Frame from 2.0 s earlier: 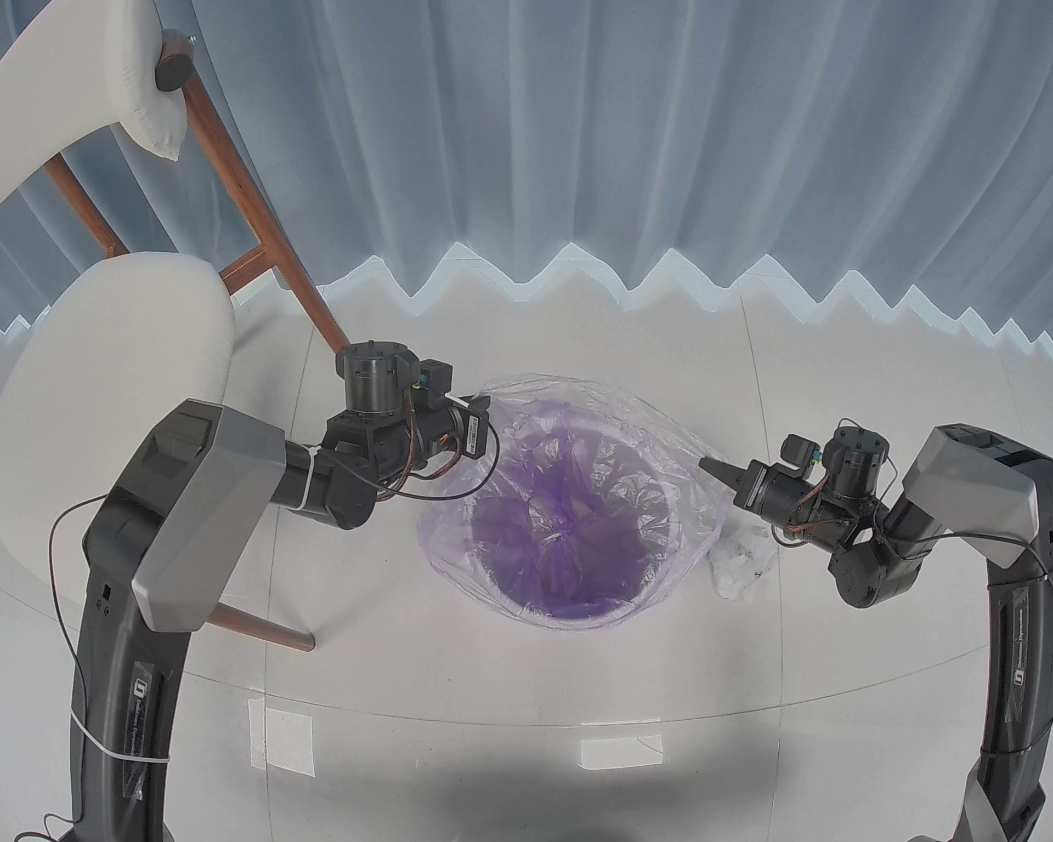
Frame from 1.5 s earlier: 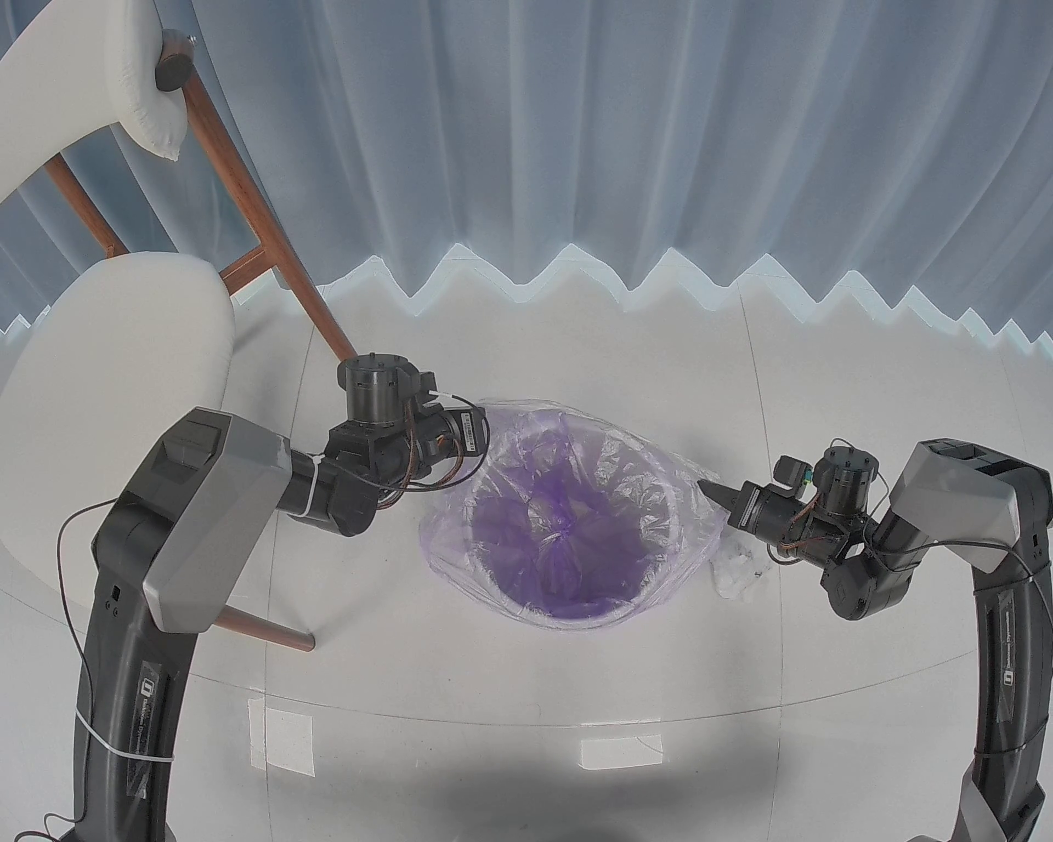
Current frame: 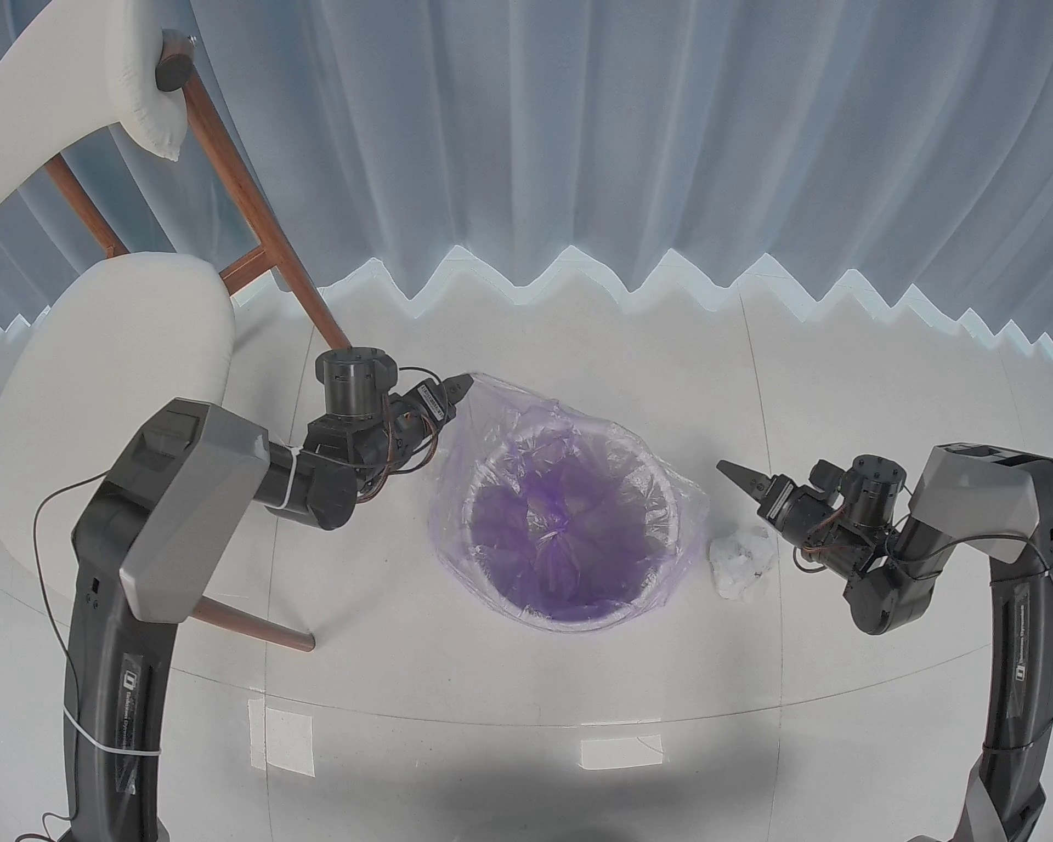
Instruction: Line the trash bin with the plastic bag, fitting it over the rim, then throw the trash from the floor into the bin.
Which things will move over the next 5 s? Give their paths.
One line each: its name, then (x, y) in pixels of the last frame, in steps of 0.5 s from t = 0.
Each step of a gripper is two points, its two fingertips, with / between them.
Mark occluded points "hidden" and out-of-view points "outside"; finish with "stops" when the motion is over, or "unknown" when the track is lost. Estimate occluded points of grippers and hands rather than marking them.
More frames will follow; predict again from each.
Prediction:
robot's left gripper: (415, 421)/(467, 383) (386, 479)/(446, 449) (377, 537)/(443, 516) (380, 553)/(446, 534) (379, 562)/(443, 543) (391, 565)/(456, 548) (387, 579)/(454, 572) (380, 573)/(449, 570) (371, 547)/(438, 549) (370, 571)/(441, 577) (339, 564)/(418, 569)
robot's right gripper: (726, 468)/(756, 496) (775, 531)/(805, 561) (742, 546)/(780, 567) (719, 550)/(760, 571) (701, 526)/(743, 549) (673, 549)/(718, 569) (669, 584)/(717, 598) (679, 583)/(727, 596) (686, 559)/(737, 576) (695, 546)/(747, 565) (738, 566)/(787, 584)

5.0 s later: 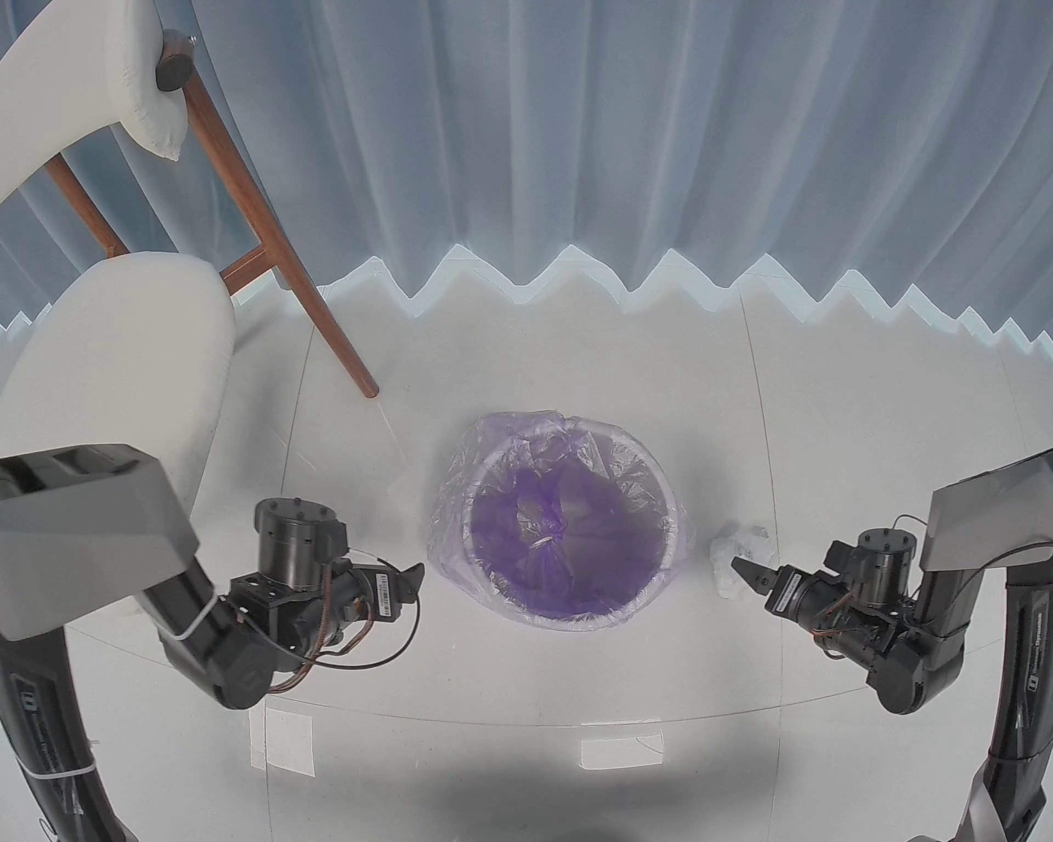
robot's left gripper: (339, 564)/(418, 569) (212, 525)/(297, 526) (106, 549)/(164, 532) (125, 567)/(177, 562) (133, 570)/(193, 574) (136, 573)/(198, 577) (145, 576)/(212, 589) (157, 583)/(225, 598) (158, 584)/(227, 600) (151, 578)/(221, 597) (147, 581)/(217, 601)
robot's right gripper: (738, 566)/(787, 584) (852, 534)/(899, 554) (906, 534)/(955, 538) (789, 581)/(846, 573) (688, 521)/(750, 517) (673, 568)/(735, 558) (655, 612)/(716, 589) (629, 596)/(689, 576) (630, 627)/(690, 608) (641, 634)/(703, 614) (775, 574)/(838, 559)

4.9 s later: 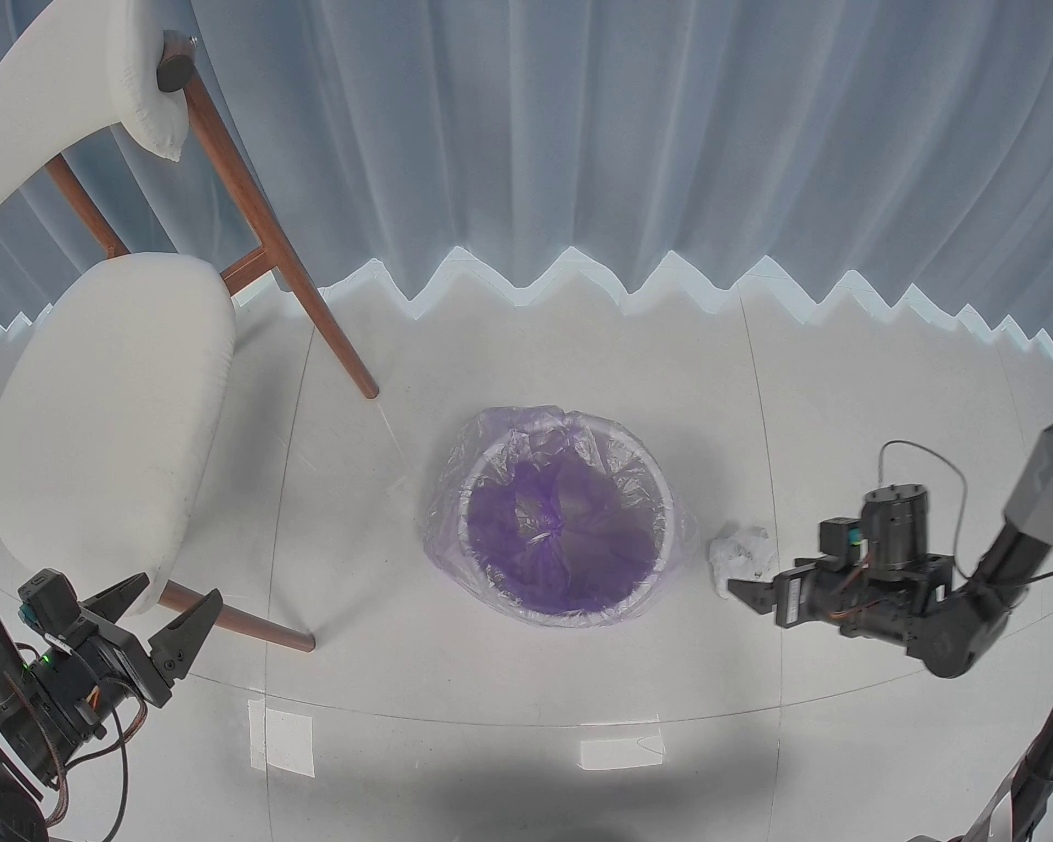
purple plastic bag: (555, 516) (555, 516) (555, 516) (555, 516) (576, 534) (612, 564) (637, 573) (641, 592) (632, 621) (624, 638) (625, 645)
round white trash bin: (566, 520) (566, 520) (566, 520) (566, 520) (587, 538) (621, 570) (652, 587) (664, 610) (658, 640) (652, 655) (652, 653)
robot's left gripper: (147, 578)/(216, 598) (143, 583)/(213, 604) (131, 579)/(203, 601) (133, 589)/(205, 611) (131, 588)/(203, 610) (157, 579)/(226, 614) (257, 615)/(289, 604) (373, 545)/(396, 507) (443, 477)/(490, 483) (531, 486)/(580, 494) (546, 508)/(550, 508)
robot's right gripper: (736, 584)/(801, 567) (808, 545)/(867, 538) (674, 507)/(738, 509) (630, 526)/(694, 526) (638, 540)/(655, 539) (673, 501)/(682, 497) (724, 491)/(730, 482) (737, 520)/(741, 511) (723, 548)/(726, 538) stops

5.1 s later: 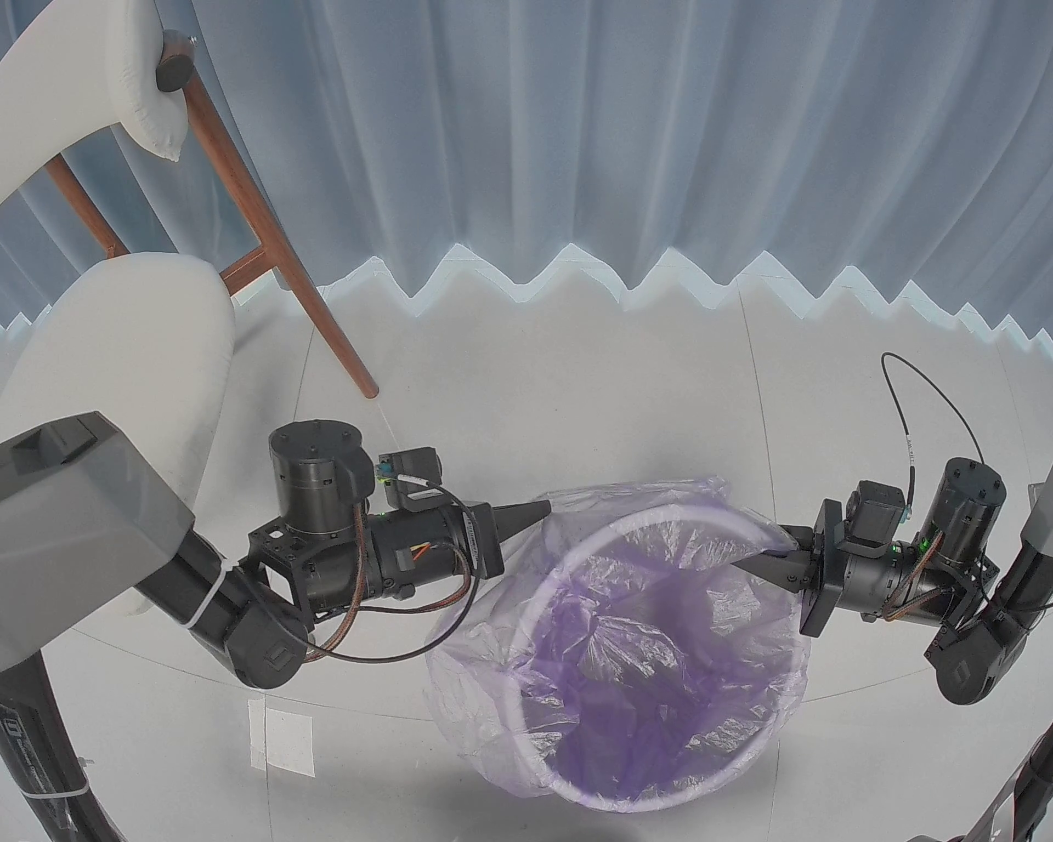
purple plastic bag: (625, 646) (628, 639) (631, 632) (633, 625) (637, 628) (637, 627) (642, 523) (615, 500) (587, 501) (585, 517) (590, 537)
round white trash bin: (652, 653) (651, 649) (650, 645) (650, 641) (650, 636) (652, 630) (655, 515) (627, 487) (595, 492) (590, 510) (590, 530)
robot's left gripper: (542, 508)/(545, 508) (535, 474)/(549, 472) (450, 472)/(507, 449) (428, 565)/(493, 560) (469, 574)/(472, 574) (467, 574)/(481, 573) (380, 505)/(442, 484) (269, 406)/(318, 365) (196, 446)/(229, 411) (188, 464)/(225, 442) (188, 465)/(224, 444)
robot's right gripper: (720, 548)/(723, 537) (722, 548)/(725, 537) (724, 541)/(727, 530) (724, 539)/(728, 529) (727, 532)/(731, 522) (730, 524)/(734, 515) (751, 451)/(758, 450) (721, 463)/(728, 466) (685, 487)/(692, 492) (675, 502)/(685, 509) (680, 504)/(730, 539)

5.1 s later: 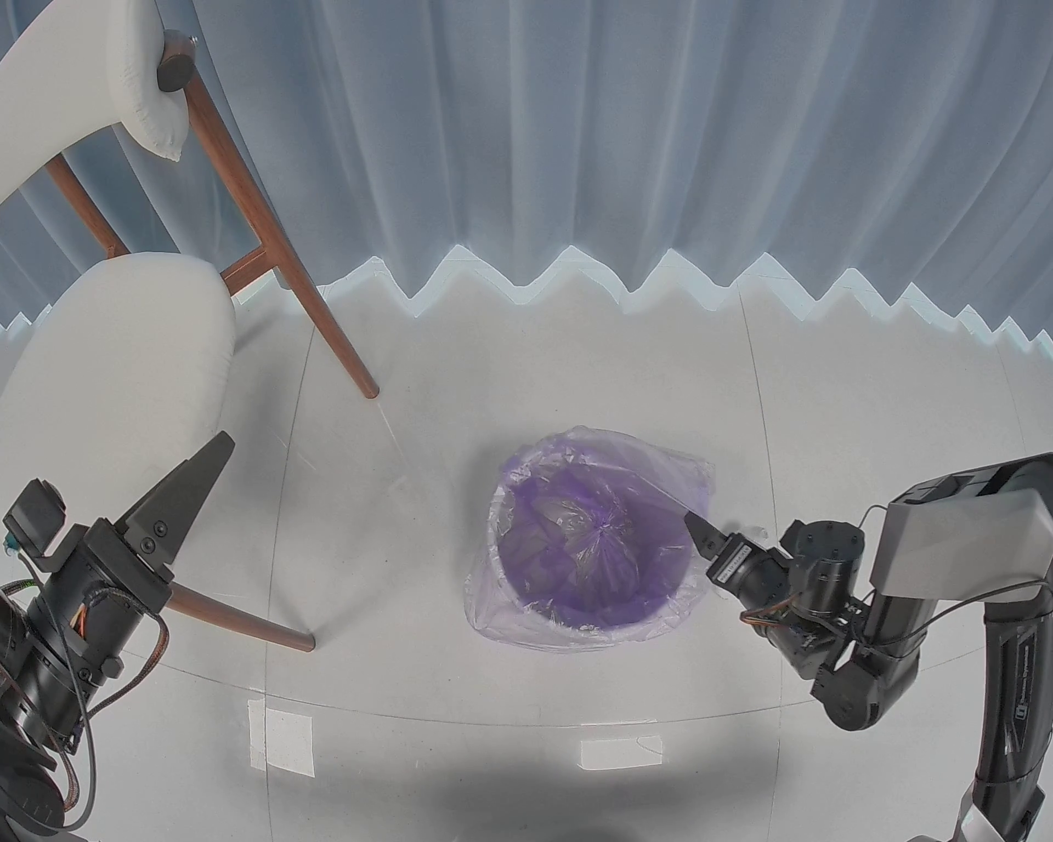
robot's left gripper: (188, 466)/(225, 445) (192, 481)/(230, 464) (203, 494)/(241, 482) (272, 493)/(316, 496) (430, 479)/(506, 496) (626, 528)/(702, 575) (641, 512)/(714, 557) (663, 502)/(697, 521) (676, 524)/(680, 526) (690, 512)/(733, 534) (631, 538)/(718, 572)
robot's right gripper: (694, 520)/(746, 551) (770, 528)/(824, 539) (660, 494)/(716, 495) (661, 417)/(719, 417) (664, 430)/(721, 430) (666, 433)/(723, 434) (660, 426)/(719, 426) (659, 424)/(718, 425) (675, 390)/(730, 398) (695, 386)/(749, 397) (740, 404)/(791, 415)

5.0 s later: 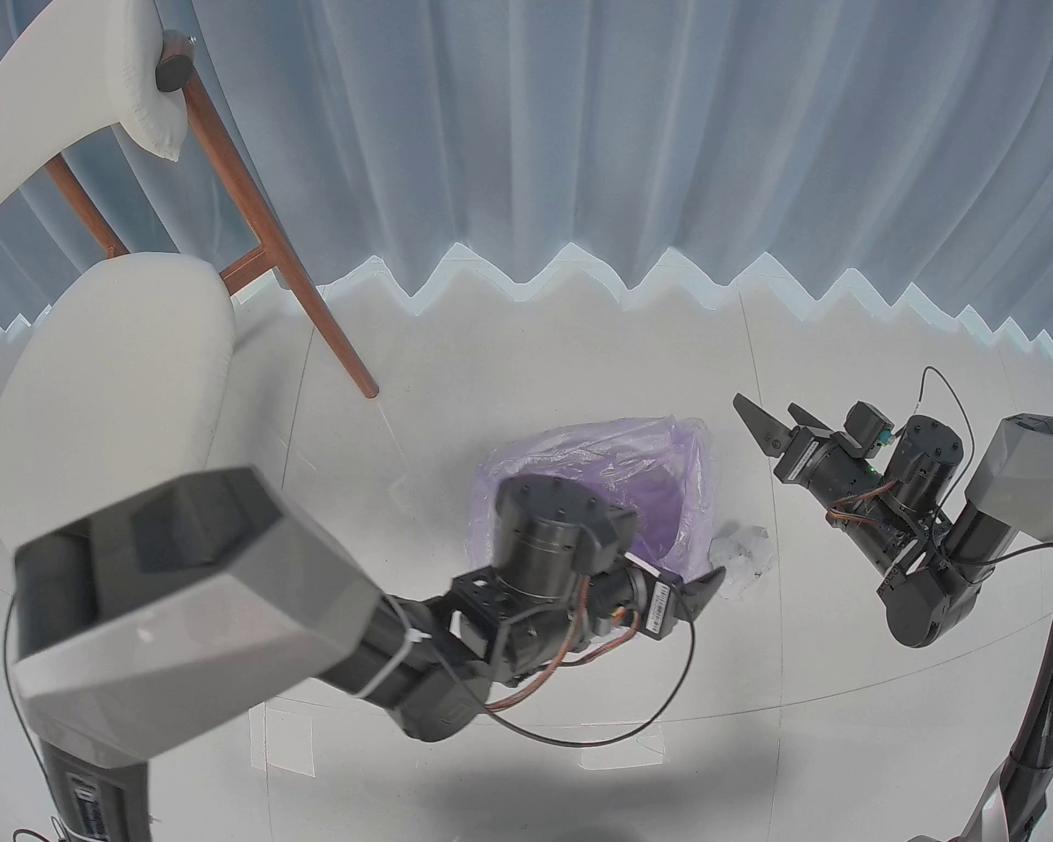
crumpled white trash: (742, 562) (742, 562) (742, 562) (742, 562) (742, 562) (742, 562) (742, 562) (742, 562) (742, 562) (741, 556) (745, 536)
robot's left gripper: (631, 538)/(718, 572) (391, 463)/(481, 460) (305, 444)/(389, 432) (300, 442)/(383, 429) (299, 452)/(383, 440) (298, 457)/(381, 447) (296, 456)/(380, 445) (272, 450)/(352, 438) (261, 457)/(339, 445) (247, 468)/(324, 459) (193, 493)/(266, 490)
robot's right gripper: (740, 404)/(791, 415) (708, 474)/(767, 455) (679, 475)/(697, 468) (730, 476)/(733, 475) (730, 528)/(733, 527) (718, 496)/(737, 493) (757, 487)/(804, 496) (780, 547)/(830, 551) (750, 545)/(800, 545) (755, 563)/(769, 563) (768, 549)/(771, 548)

